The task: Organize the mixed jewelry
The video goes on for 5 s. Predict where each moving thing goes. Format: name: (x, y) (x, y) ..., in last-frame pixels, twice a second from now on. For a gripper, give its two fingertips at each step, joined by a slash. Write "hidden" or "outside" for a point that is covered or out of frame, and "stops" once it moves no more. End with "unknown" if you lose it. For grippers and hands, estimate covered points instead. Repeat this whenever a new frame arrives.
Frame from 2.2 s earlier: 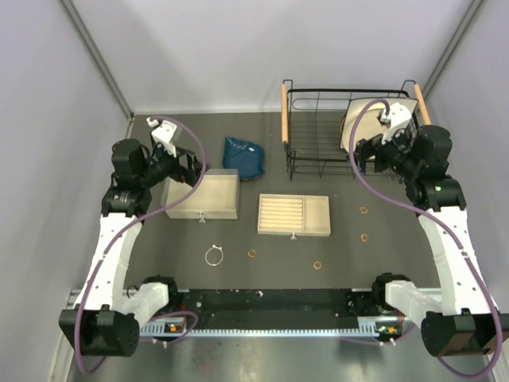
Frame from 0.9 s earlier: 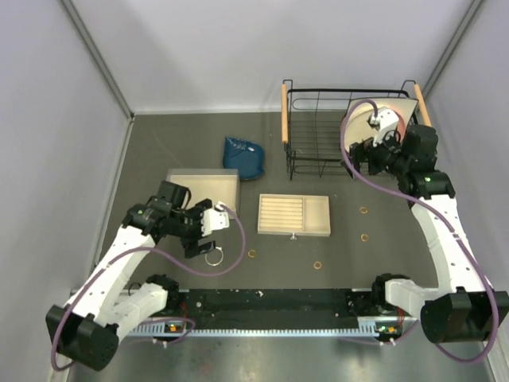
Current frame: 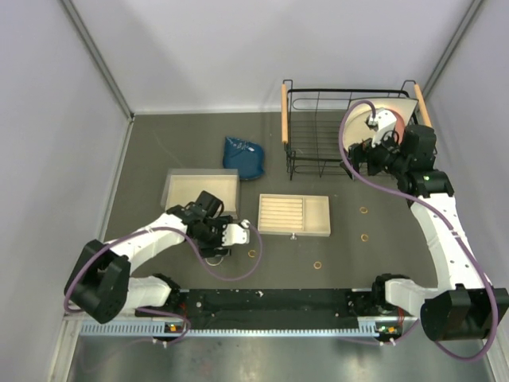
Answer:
silver bracelet: (214, 255) (219, 254) hidden (301, 204) hidden hidden (316, 213) stops
robot's left gripper: (217, 235)/(216, 255) (220, 248)/(220, 248) (250, 214)/(250, 214) (305, 200)/(305, 200) (315, 210)/(315, 210) (316, 208)/(316, 208) (315, 200)/(314, 212) (312, 182)/(313, 197) (306, 187)/(307, 202) (305, 188)/(307, 202) (302, 189)/(303, 203)
robot's right gripper: (341, 163)/(365, 149) (340, 164)/(364, 150) (341, 164)/(366, 151) (359, 157)/(389, 149) (369, 155)/(400, 150) (369, 160)/(400, 154) (370, 181)/(399, 173) (366, 205)/(382, 200) (364, 209)/(373, 206) (364, 212)/(372, 209) (363, 218)/(371, 213)

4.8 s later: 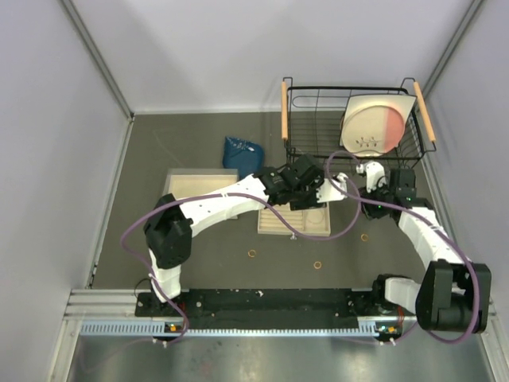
robot's left gripper: (304, 188)/(305, 202) (299, 190)/(300, 205) (291, 197)/(293, 211) (284, 208)/(285, 222) (285, 212)/(284, 226) (287, 208)/(286, 222) (286, 205)/(285, 219) (257, 196)/(259, 210) (248, 189)/(251, 202) (239, 180)/(245, 192) (233, 175)/(241, 186)
robot's right gripper: (364, 210)/(372, 206) (364, 231)/(370, 224) (363, 236)/(368, 228) (362, 236)/(366, 229) (361, 231)/(365, 224) (363, 228)/(369, 221) (366, 227)/(373, 220) (368, 231)/(374, 223) (365, 235)/(371, 227) (363, 236)/(367, 229) (362, 237)/(366, 229)

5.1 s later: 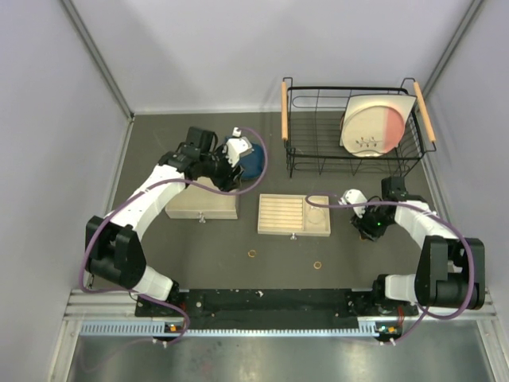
gold ring: (363, 237) (360, 237) (357, 235) (355, 231) (347, 207) (324, 161) (302, 145) (296, 145) stops
robot's left gripper: (233, 174)/(240, 186) (232, 174)/(239, 185) (230, 173)/(237, 184) (231, 174)/(239, 184) (239, 165)/(247, 173) (272, 156)/(280, 163) (286, 150)/(294, 155) (289, 143)/(296, 147) (291, 145)/(295, 147) stops
robot's right gripper: (362, 237)/(366, 229) (359, 237)/(362, 229) (356, 234)/(358, 230) (356, 231)/(356, 231) (355, 210)/(355, 210) (328, 151)/(328, 151) (304, 142)/(304, 142) (296, 142)/(296, 142) (295, 143)/(295, 143) (296, 143)/(296, 143) (294, 148)/(303, 143)

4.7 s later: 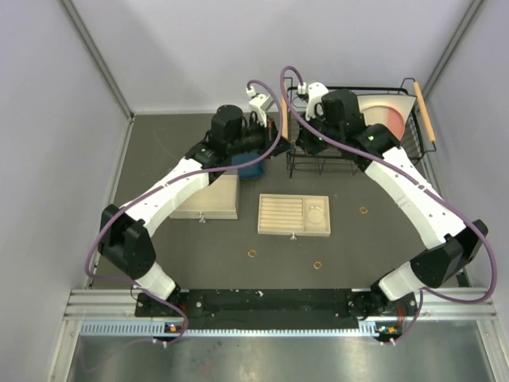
gold ring: (293, 145) (293, 145) (291, 157) (291, 160) (292, 161) (293, 162) hidden hidden hidden hidden hidden
robot's left gripper: (294, 146)/(294, 146) (292, 147)/(292, 147) (291, 159)/(291, 159) (290, 163)/(290, 163) (292, 165)/(292, 165) (281, 153)/(281, 162) (217, 139)/(222, 146) (191, 138)/(198, 144) (190, 143)/(197, 148) (190, 145)/(195, 150) (189, 147)/(194, 152)
robot's right gripper: (296, 143)/(296, 143) (303, 146)/(313, 138) (298, 158)/(304, 149) (293, 161)/(297, 155) (293, 161)/(294, 158) (295, 159)/(296, 159) (292, 185)/(292, 185) (285, 193)/(285, 193) (281, 198)/(281, 198) (276, 198)/(276, 198) (274, 198)/(274, 198)

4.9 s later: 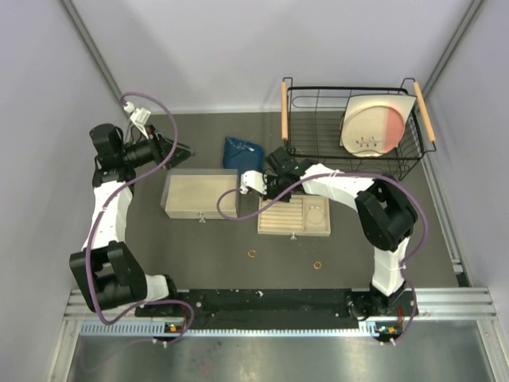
robot's left gripper: (189, 147)/(195, 152) (187, 148)/(193, 152) (186, 148)/(192, 153) (186, 149)/(191, 153) (201, 157)/(209, 164) (210, 161)/(219, 169) stops
robot's right gripper: (274, 198)/(274, 198) (272, 201)/(272, 200) (272, 201)/(272, 200) (277, 193)/(278, 187) (333, 200)/(336, 194) (367, 211)/(372, 208) (366, 211)/(371, 209) (369, 210)/(373, 209) (368, 210)/(372, 209) (366, 204)/(370, 203) (365, 204)/(369, 203)

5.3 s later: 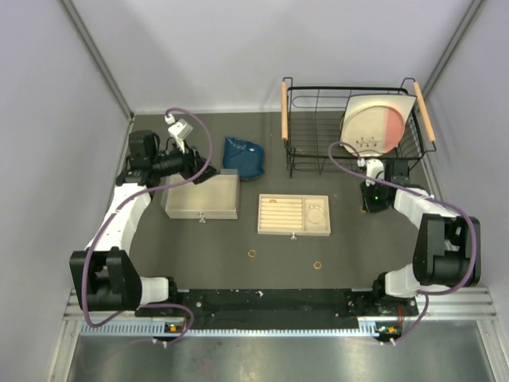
gold ring: (363, 209) (363, 210) (362, 211) (359, 213) (359, 213) (359, 213) (359, 213) (359, 213) (351, 203) (333, 177) (317, 154)
robot's left gripper: (211, 163)/(220, 170) (211, 163)/(220, 170) (212, 163)/(220, 170) (212, 164)/(220, 170) (212, 164)/(220, 171) (212, 164)/(220, 171) (212, 164)/(220, 171) (212, 164)/(220, 171) (212, 165)/(220, 172) (226, 169)/(233, 178) (282, 166)/(288, 175)
robot's right gripper: (365, 208)/(368, 207) (366, 212)/(369, 211) (366, 212)/(366, 212) (363, 215)/(364, 215) (361, 215)/(363, 214) (362, 211)/(364, 209) (361, 210)/(364, 209) (361, 211)/(364, 209) (360, 210)/(361, 210) (359, 181)/(359, 181) (314, 150)/(314, 150)

